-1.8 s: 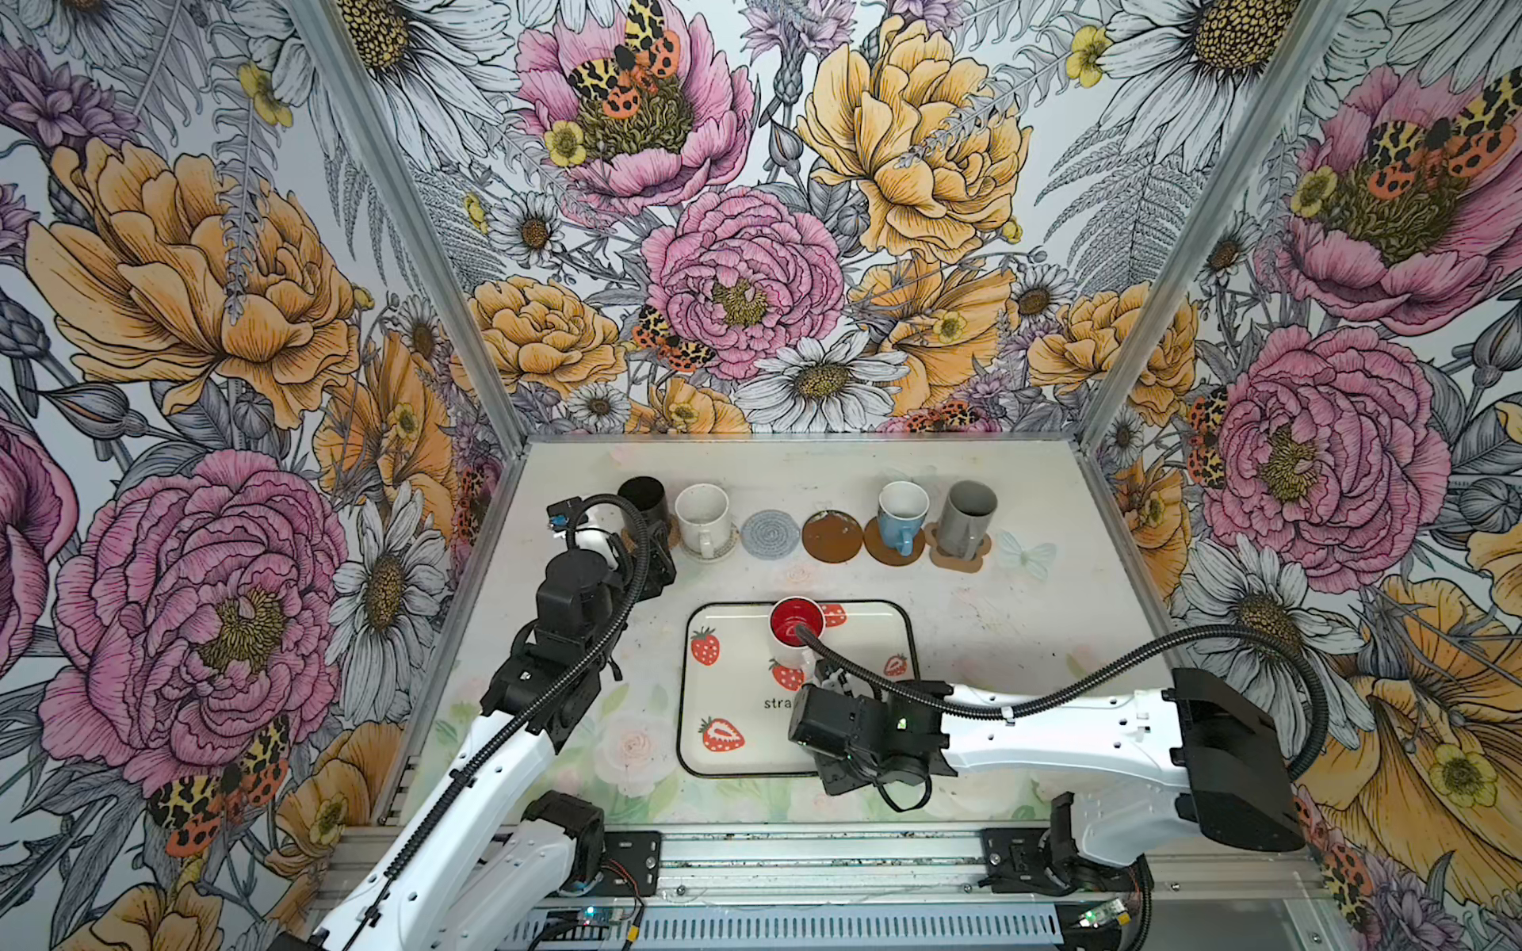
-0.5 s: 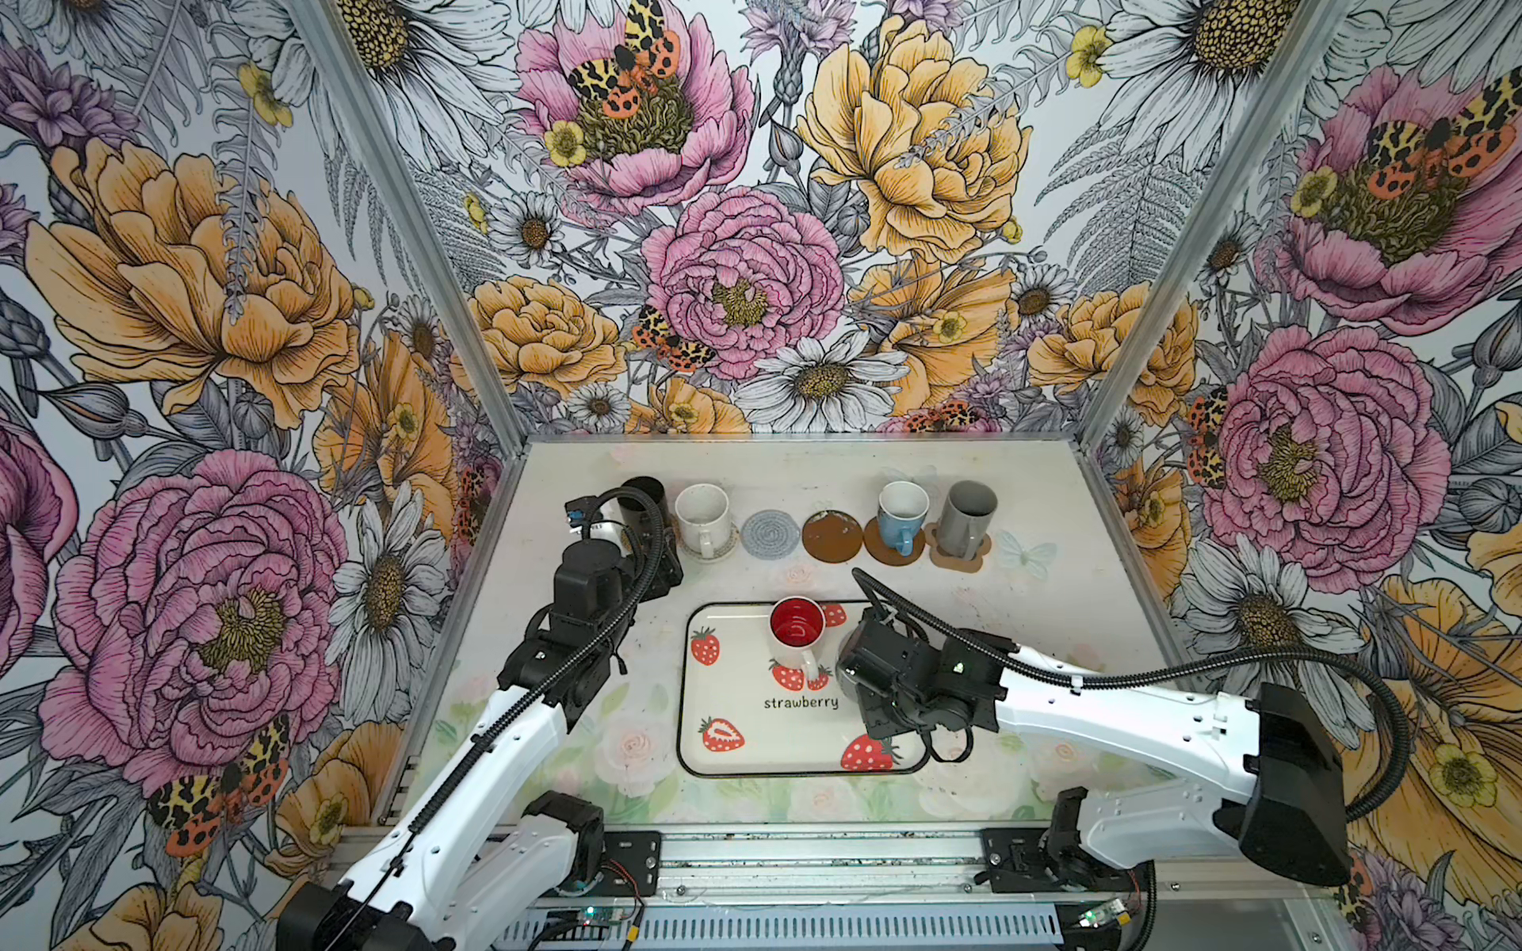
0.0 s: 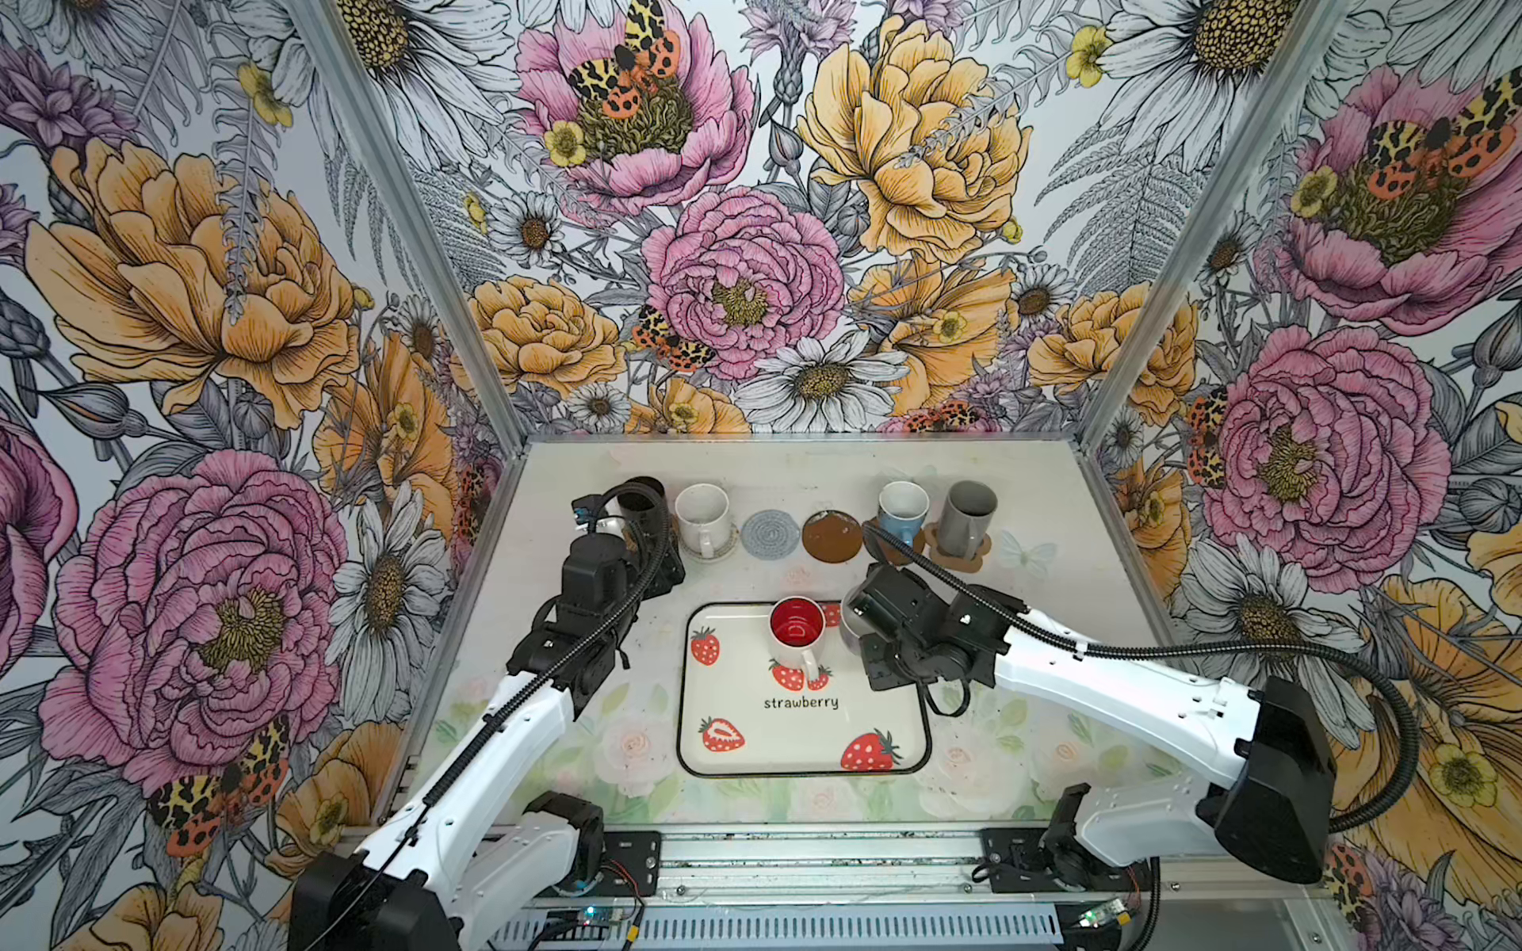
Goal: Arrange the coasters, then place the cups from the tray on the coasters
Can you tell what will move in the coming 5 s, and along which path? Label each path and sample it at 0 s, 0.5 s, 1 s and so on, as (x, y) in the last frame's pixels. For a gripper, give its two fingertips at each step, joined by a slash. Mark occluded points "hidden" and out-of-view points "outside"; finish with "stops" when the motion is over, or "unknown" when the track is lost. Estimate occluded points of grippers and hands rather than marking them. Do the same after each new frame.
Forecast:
lavender mug: (863, 621) (856, 568) (842, 537) (844, 521) stops
robot's right gripper: (878, 661)/(887, 659) (869, 608)/(879, 606) (849, 577)/(858, 574) (850, 554)/(859, 552) (846, 544)/(854, 543) stops

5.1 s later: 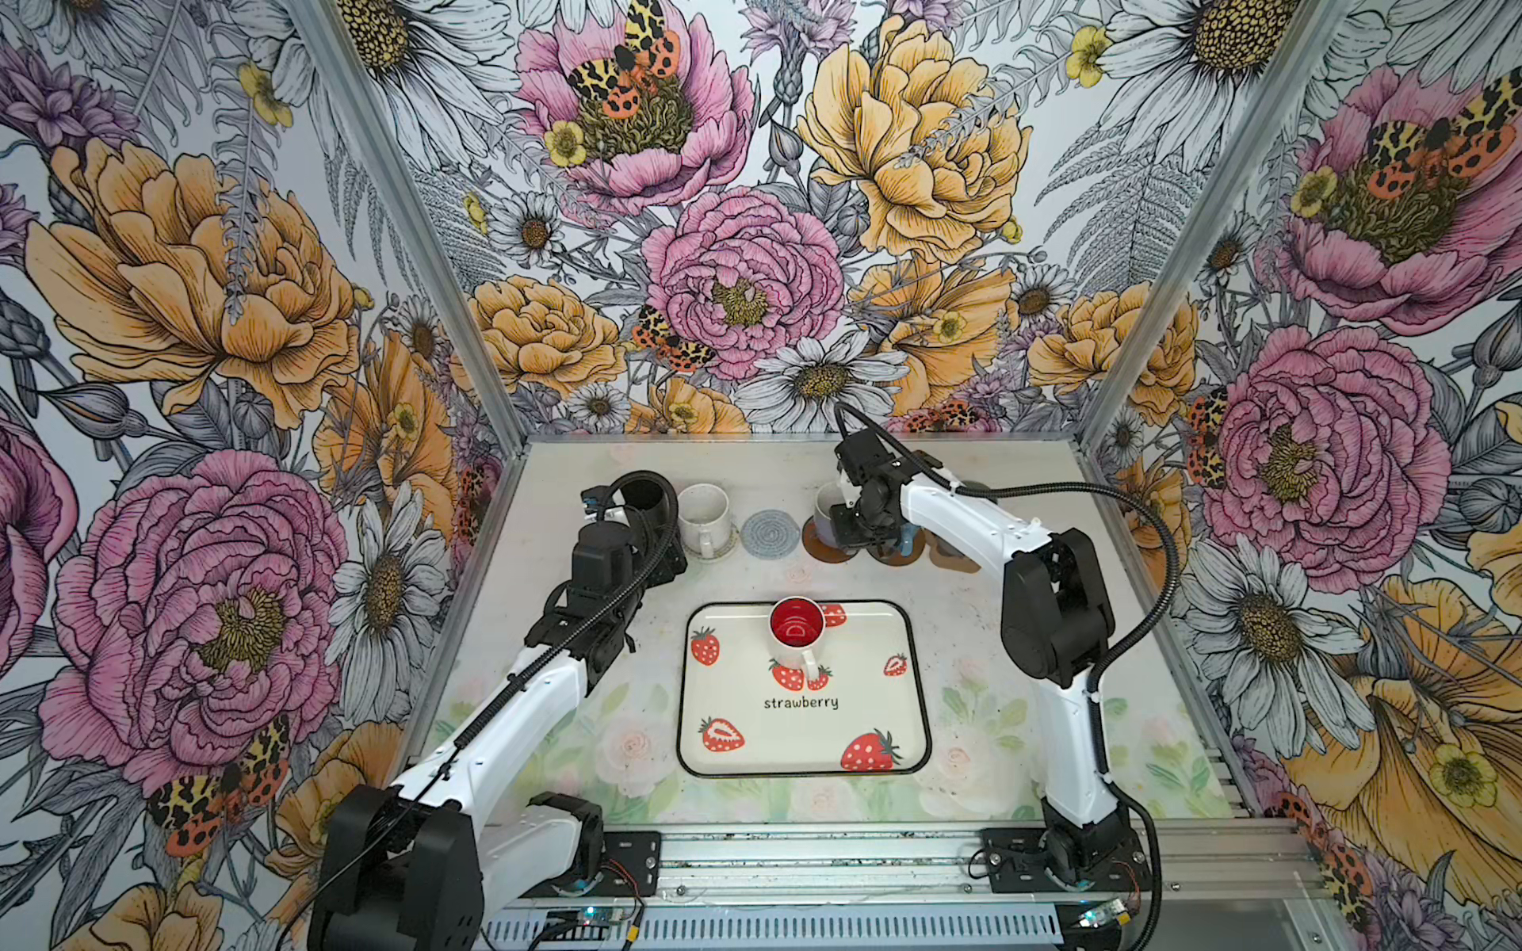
robot's left gripper: (628, 542)/(676, 528) (628, 542)/(676, 528) (628, 542)/(676, 528) (628, 542)/(676, 528) (628, 542)/(676, 528) (628, 543)/(676, 529) (628, 543)/(675, 529) (623, 539)/(671, 525) (620, 537)/(669, 523) (691, 519)/(741, 514) (771, 594)/(823, 611)
robot's right gripper: (843, 542)/(851, 541) (842, 545)/(850, 544) (842, 545)/(850, 544) (839, 544)/(847, 543) (839, 544)/(847, 543) (839, 544)/(846, 543) (831, 543)/(849, 541) (828, 548)/(857, 545) (847, 531)/(880, 525) (868, 446)/(911, 448) (896, 484)/(938, 492)

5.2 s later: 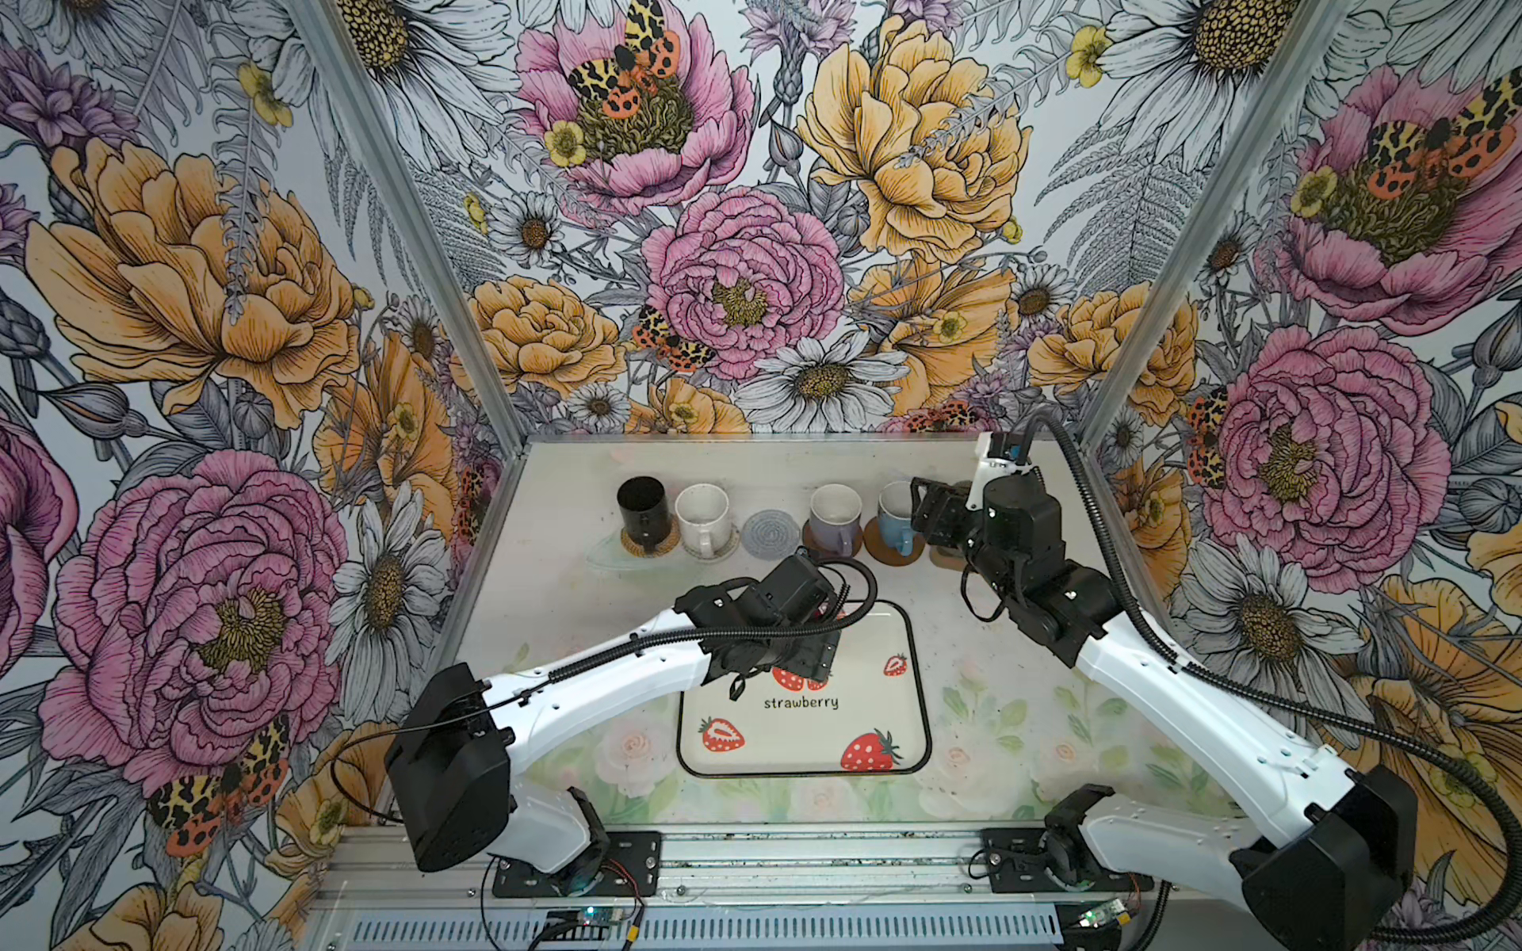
robot's left gripper: (777, 630)/(831, 650) (781, 665)/(835, 683) (776, 655)/(820, 662) (777, 653)/(810, 658) (785, 660)/(806, 664) (791, 660)/(801, 662) (791, 662)/(800, 664) (790, 657)/(800, 659) (778, 640)/(788, 642) (758, 619)/(768, 620) (753, 581)/(763, 582)

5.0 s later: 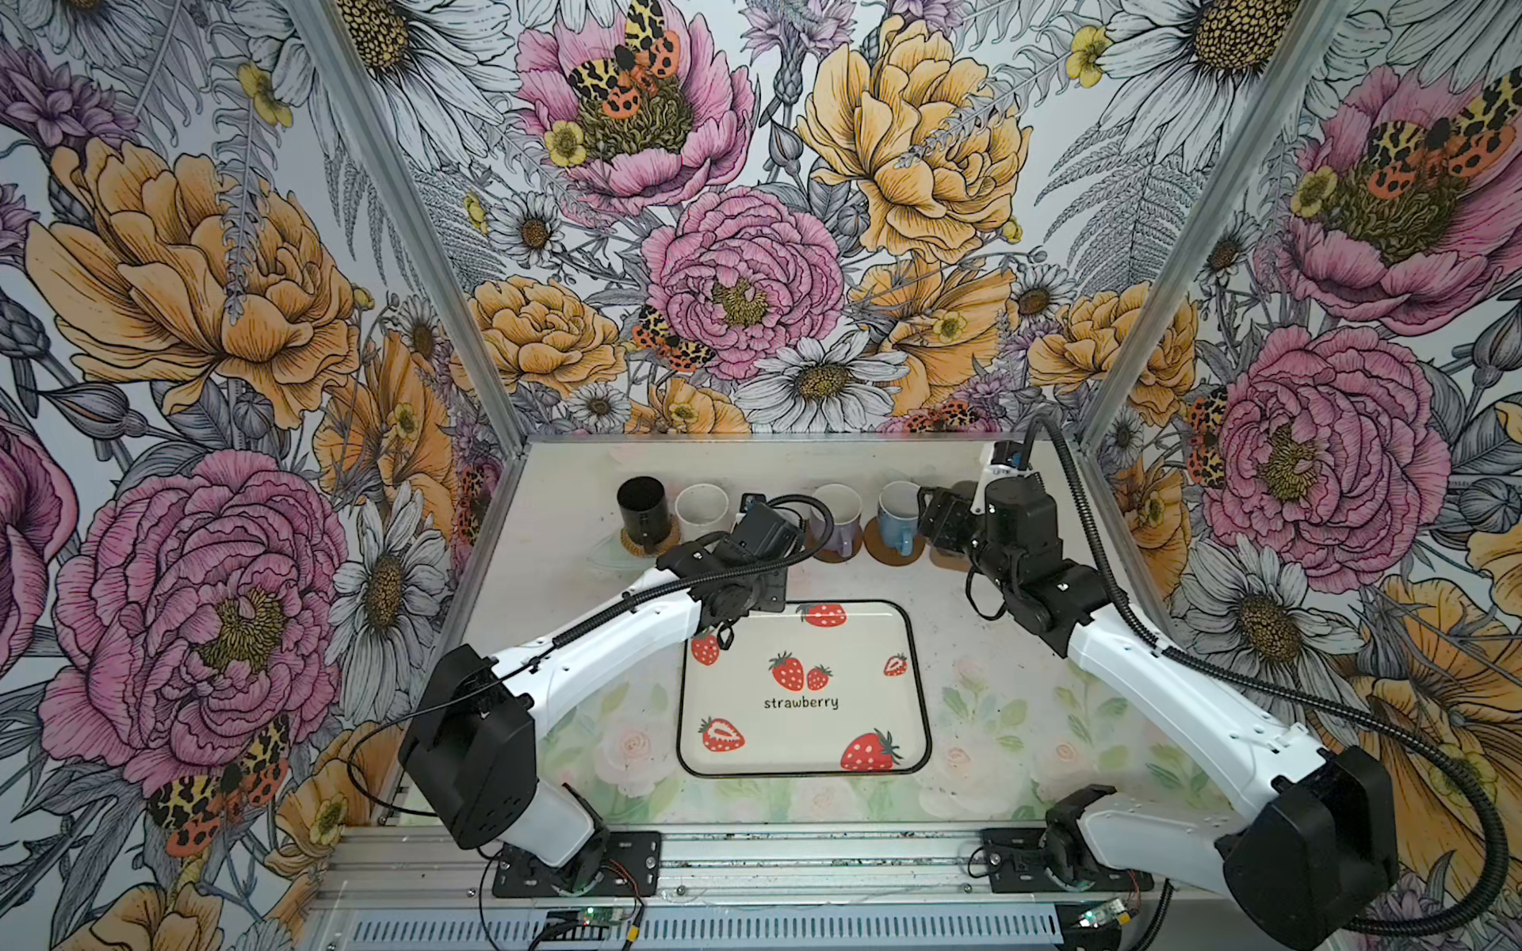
robot's left gripper: (753, 579)/(763, 580) (758, 553)/(768, 554) (760, 530)/(769, 531) (765, 538)/(774, 540) stops

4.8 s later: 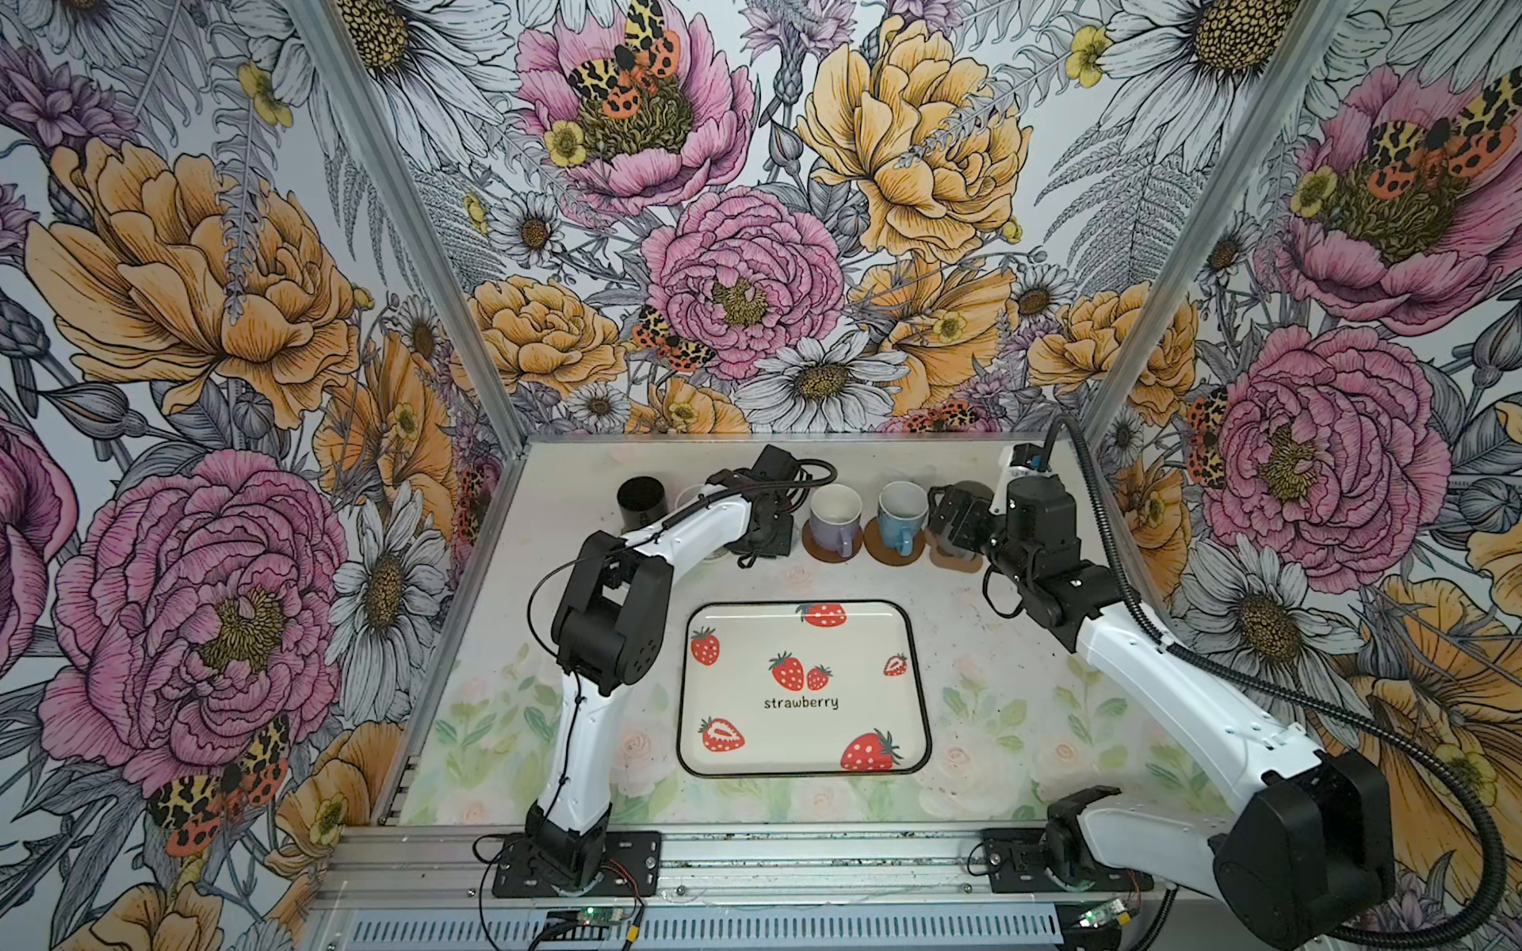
robot's left gripper: (761, 546)/(769, 547) (761, 546)/(769, 547) (761, 546)/(770, 547) (762, 545)/(770, 546) (758, 542)/(778, 543) (755, 536)/(782, 537) (738, 512)/(772, 512) (633, 501)/(697, 497) (550, 567)/(618, 552) (556, 569)/(618, 557) (581, 558)/(641, 556)
robot's right gripper: (933, 491)/(987, 510) (933, 491)/(987, 510) (932, 491)/(987, 510) (932, 491)/(987, 510) (932, 491)/(987, 510) (932, 491)/(987, 510) (928, 493)/(982, 510) (952, 497)/(1012, 508) (994, 555)/(1063, 562) (1003, 584)/(1065, 593) (985, 550)/(1041, 552)

